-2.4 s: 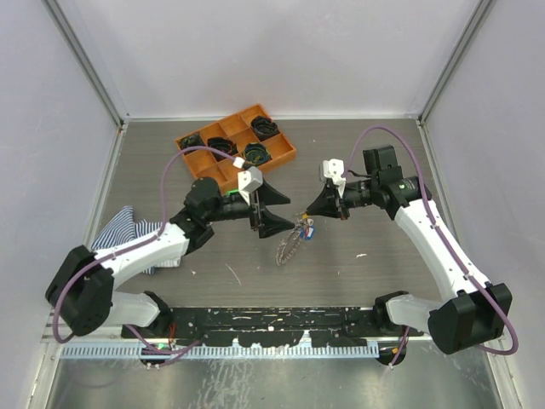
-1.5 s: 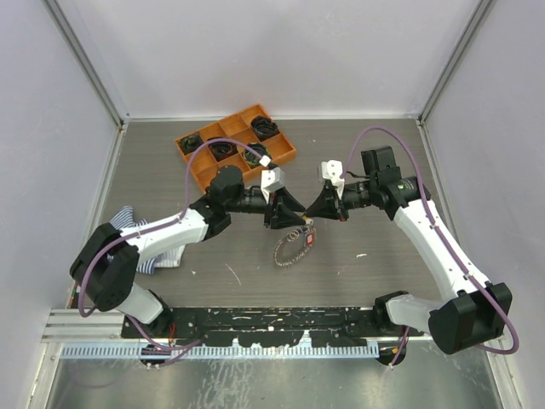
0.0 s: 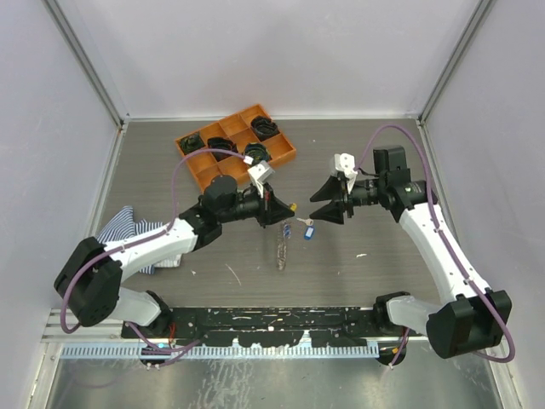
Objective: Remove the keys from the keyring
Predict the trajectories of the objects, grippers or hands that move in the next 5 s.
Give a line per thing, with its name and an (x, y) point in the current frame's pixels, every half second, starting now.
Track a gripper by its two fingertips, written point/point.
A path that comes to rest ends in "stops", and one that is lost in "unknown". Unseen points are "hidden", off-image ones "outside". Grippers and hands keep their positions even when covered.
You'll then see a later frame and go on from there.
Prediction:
metal keyring with tagged keys: (284, 238) (282, 224) (278, 221) (282, 218) (280, 225) (282, 222) (283, 220) (281, 218) (280, 218) (282, 221) (287, 225)
robot's left gripper: (293, 211)/(293, 212) (284, 202)/(284, 202) (283, 194)/(284, 194) (285, 193)/(286, 193) (286, 194)/(287, 194) (284, 194)/(285, 194) (282, 193)/(283, 193) (285, 190)/(286, 191) (294, 194)/(294, 195) stops
robot's right gripper: (310, 215)/(310, 200) (292, 216)/(295, 202) (282, 223)/(287, 207) (285, 210)/(294, 198) (289, 207)/(295, 198) (293, 207)/(298, 195) (298, 212)/(300, 198) (295, 212)/(297, 203) (293, 212)/(293, 206) (292, 212)/(292, 208) (292, 210)/(292, 210)

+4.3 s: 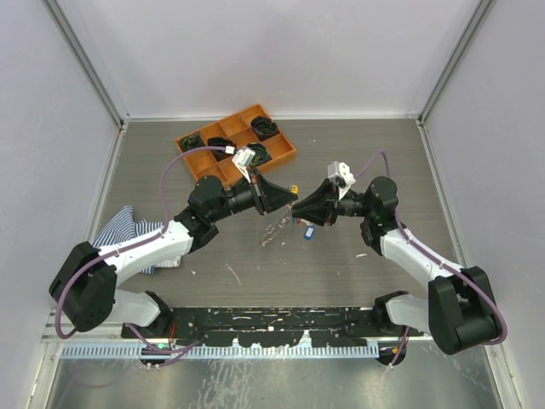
metal keyring with tagged keys: (281, 220) (285, 223) (287, 225) (293, 227) (288, 228) (283, 221) (285, 215) (289, 214) (295, 211) (297, 200) (299, 196)
robot's left gripper: (296, 194)/(296, 194) (297, 193)/(297, 193) (296, 194)/(296, 195) (296, 198)/(297, 199) (298, 200)/(299, 200) (293, 196)/(294, 196) (293, 185)/(294, 185) (292, 181)/(294, 181) (295, 173)/(296, 173) (302, 165)/(303, 165) (305, 165)/(306, 164)
robot's right gripper: (292, 212)/(293, 206) (292, 210)/(292, 209) (288, 206)/(288, 206) (293, 217)/(293, 214) (307, 212)/(308, 198) (306, 215)/(306, 203) (304, 214)/(304, 205) (303, 210)/(304, 203) (302, 207)/(303, 200) (302, 195)/(304, 189) (306, 186)/(310, 180)

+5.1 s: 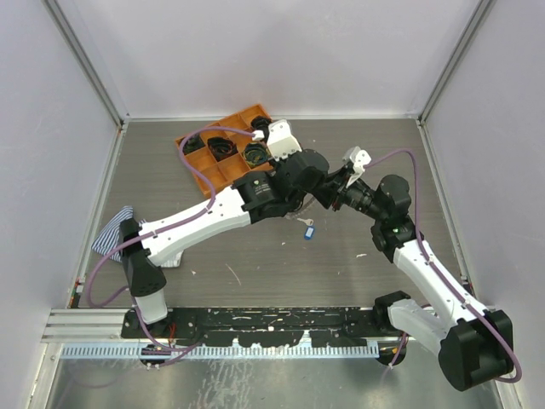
metal keyring with tagged keys: (300, 196) (298, 195) (298, 198) (298, 200) (298, 203) (295, 206) (297, 211) (299, 220) (298, 221) (296, 219) (292, 222)
robot's left gripper: (306, 164)/(307, 163) (306, 166)/(308, 165) (300, 170)/(301, 169) (292, 176)/(293, 175) (295, 179)/(296, 179) (293, 179)/(294, 179) (295, 176)/(296, 176) (297, 184)/(298, 183) stops
robot's right gripper: (306, 185)/(311, 179) (311, 177)/(312, 177) (310, 182)/(310, 182) (306, 188)/(306, 188) (304, 189)/(304, 189) (302, 192)/(302, 192) (300, 197)/(300, 197) (299, 200)/(299, 200) (299, 202)/(299, 202) (298, 204)/(298, 204) (296, 209)/(296, 209)

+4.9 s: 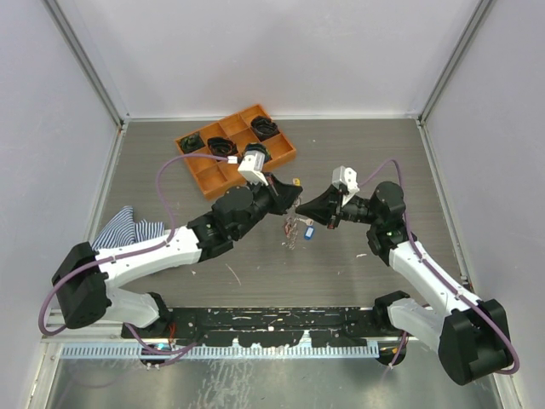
metal keyring with tagged keys: (292, 222) (293, 222) (291, 227) (288, 226) (290, 230) (292, 236) (295, 241) stops
robot's left gripper: (298, 185)/(299, 186) (300, 189)/(301, 189) (301, 195)/(302, 196) (301, 197)/(302, 198) (301, 207)/(302, 208) (304, 214)/(305, 215) (306, 217)/(306, 219) stops
robot's right gripper: (296, 209)/(296, 209) (296, 210)/(296, 210) (297, 213)/(297, 213) (295, 218)/(296, 212) (305, 225)/(304, 203) (306, 228)/(303, 210) (304, 221)/(303, 213) stops

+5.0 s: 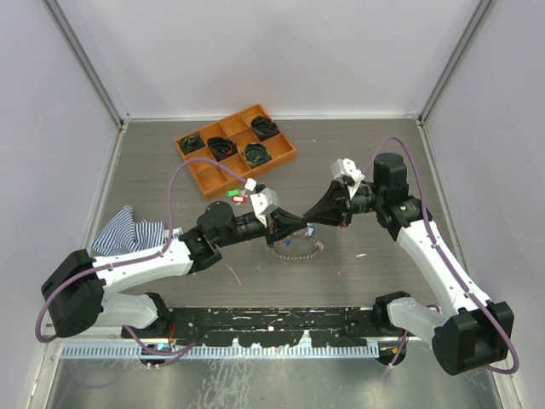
robot's left gripper: (305, 220)/(305, 221) (303, 218)/(305, 224) (301, 218)/(305, 229) (303, 226)/(303, 227) (302, 225)/(302, 226) (301, 223)/(301, 224) (300, 223)/(301, 224) (284, 226)/(287, 238) (272, 221)/(274, 230) (285, 219)/(285, 230) (294, 222)/(292, 235)
robot's right gripper: (302, 219)/(302, 218) (301, 221)/(301, 220) (301, 221)/(301, 220) (301, 221)/(301, 220) (299, 225)/(297, 216) (296, 223)/(295, 216) (295, 219)/(295, 219) (296, 224)/(296, 224) (294, 227)/(294, 227) (299, 233)/(299, 232) (296, 232)/(295, 232)

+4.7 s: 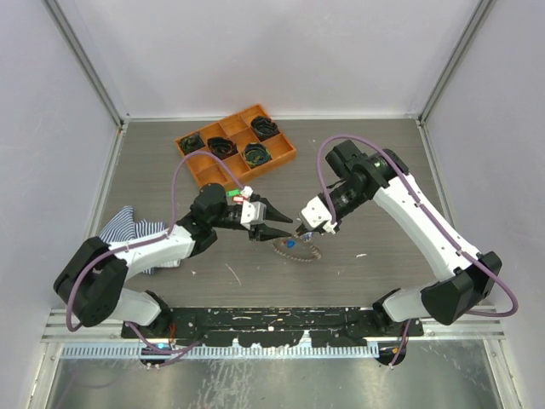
metal keyring with tagged keys: (297, 246) (299, 248) (300, 249) (299, 251) (295, 252) (290, 252) (287, 249) (287, 245) (286, 242) (285, 239) (284, 237)
robot's left gripper: (293, 222)/(291, 234) (295, 223)/(293, 235) (294, 228)/(293, 237) (294, 233)/(293, 238) (294, 235)/(294, 237) (292, 233)/(291, 234) (290, 232)/(290, 233) (288, 229)/(288, 230) (287, 223)/(287, 224) (283, 220)/(283, 221) (280, 216)/(281, 216)

